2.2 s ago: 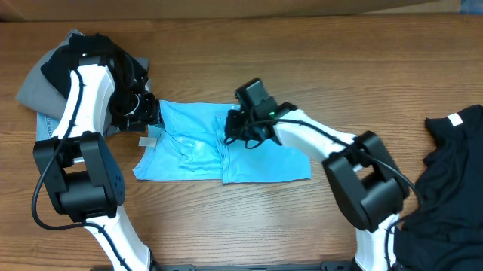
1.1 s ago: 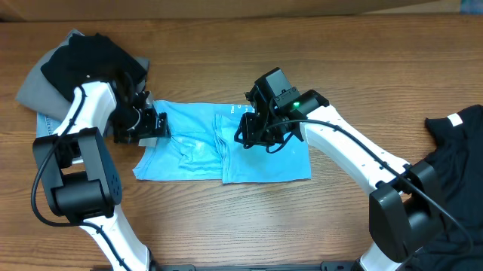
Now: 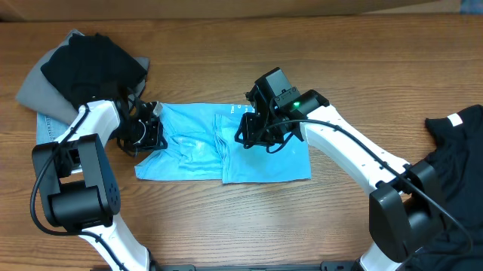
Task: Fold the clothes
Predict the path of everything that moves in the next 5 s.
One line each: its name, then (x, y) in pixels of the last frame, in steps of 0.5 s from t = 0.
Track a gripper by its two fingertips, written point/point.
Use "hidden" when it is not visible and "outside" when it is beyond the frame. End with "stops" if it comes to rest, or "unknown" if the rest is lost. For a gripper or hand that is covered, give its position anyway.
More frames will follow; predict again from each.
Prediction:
light blue t-shirt: (226, 143) (220, 145) (219, 144) (234, 146) (240, 148) stops
robot's left gripper: (165, 146)/(166, 146) (155, 144)/(156, 144) (175, 118)/(175, 118) (224, 121)/(224, 122) (249, 128)/(254, 129) (238, 129)/(258, 134) (212, 118)/(233, 122) (230, 128)/(240, 130) (263, 127)/(263, 127) (242, 131)/(257, 136) (232, 128)/(248, 133)
robot's right gripper: (236, 140)/(245, 140) (245, 135)/(251, 136) (276, 107)/(282, 109) (283, 109)/(289, 111) (308, 109)/(319, 114) (307, 108)/(320, 113) (299, 106)/(312, 110) (299, 107)/(312, 111) stops

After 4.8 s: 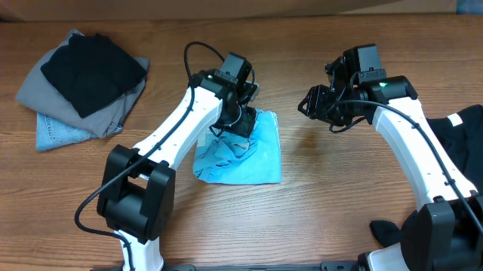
robot's left gripper: (233, 125)/(251, 130) (253, 126)/(253, 126) (269, 128)/(284, 136) (213, 122)/(229, 127) (228, 135)/(242, 139) (230, 144)/(235, 145) (255, 156)/(256, 157) (220, 136)/(231, 138) (235, 145)/(236, 145) (271, 166)/(271, 166) (278, 172)/(278, 172)

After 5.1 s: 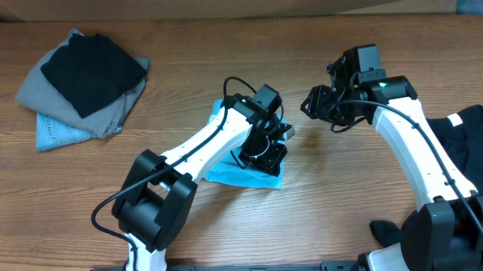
robot's left gripper: (278, 173)/(278, 173) (264, 155)/(277, 158) (225, 120)/(237, 122) (223, 120)/(236, 122) (223, 120)/(236, 121) (221, 119)/(236, 121) (218, 118)/(234, 121) (215, 118)/(231, 120) stops
robot's right gripper: (302, 109)/(318, 113) (298, 113)/(312, 117) (266, 128)/(279, 132) (270, 127)/(281, 132) (276, 131)/(277, 131) (283, 118)/(285, 119) (284, 143)/(295, 147) (264, 170)/(276, 173) (260, 173)/(269, 176) (263, 180)/(274, 184) (262, 178)/(269, 181)

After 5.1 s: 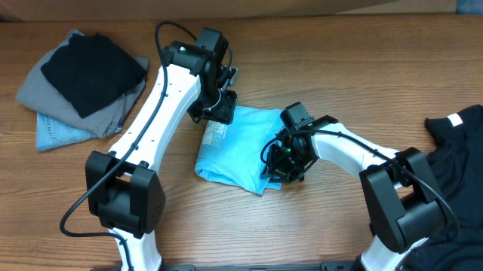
light blue t-shirt: (242, 148) (245, 148) (249, 148) (255, 148) (255, 149) (255, 149) (255, 149) (255, 149) (255, 149) (257, 149) (267, 151)
robot's left gripper: (214, 117)/(231, 120) (214, 117)/(231, 120) (211, 120)/(230, 124) (217, 133)/(234, 136) (228, 174)/(239, 177) (228, 176)/(241, 179) (203, 134)/(228, 134) (203, 135)/(227, 132) (203, 138)/(228, 136) (213, 149)/(239, 141) (236, 154)/(248, 149)
robot's right gripper: (262, 178)/(266, 180) (268, 174)/(268, 174) (293, 167)/(293, 167) (298, 164)/(309, 167) (293, 141)/(302, 144) (282, 143)/(290, 146) (275, 144)/(282, 147) (278, 163)/(283, 166) (277, 156)/(282, 159) stops

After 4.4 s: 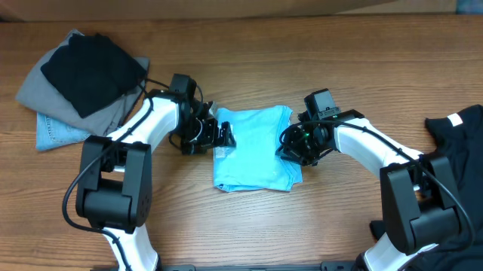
light blue t-shirt: (255, 149) (265, 150) (274, 151) (277, 152) (278, 155) (204, 93) (114, 53) (104, 59) (99, 63) (96, 66) (94, 65)
robot's left gripper: (208, 150)/(235, 144) (236, 154)/(248, 149) (238, 156)/(255, 146) (245, 158)/(260, 149) (256, 154)/(257, 153) (200, 87)/(202, 86) (90, 51)/(91, 50) (43, 93)/(71, 70) (32, 73)/(69, 56) (116, 87)/(171, 101) (112, 130)/(169, 139)
robot's right gripper: (277, 154)/(281, 157) (276, 154)/(281, 157) (278, 157)/(282, 160) (277, 161)/(280, 164) (277, 165)/(279, 167) (285, 133)/(287, 135) (286, 136)/(288, 138) (286, 137)/(289, 138) (292, 131)/(295, 133) (317, 68)/(347, 73) (334, 105)/(378, 101)

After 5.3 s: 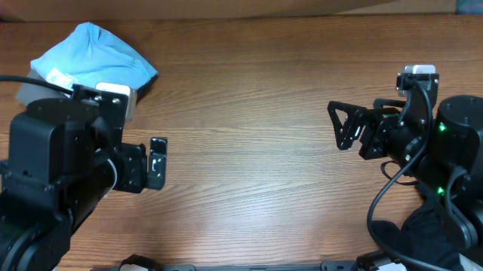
robot's left gripper: (104, 137)/(162, 145) (111, 131)/(168, 138) (115, 128)/(171, 135) (115, 128)/(171, 135) (115, 128)/(171, 135) (114, 128)/(171, 135) (114, 128)/(171, 135) (114, 128)/(171, 135) (114, 128)/(171, 135) (98, 87)/(154, 85) (103, 128)/(153, 125)
robot's right gripper: (331, 107)/(374, 103) (325, 110)/(368, 108) (328, 109)/(372, 103) (351, 107)/(404, 91) (342, 142)/(387, 131) (335, 160)/(376, 150) (329, 160)/(367, 153) stops

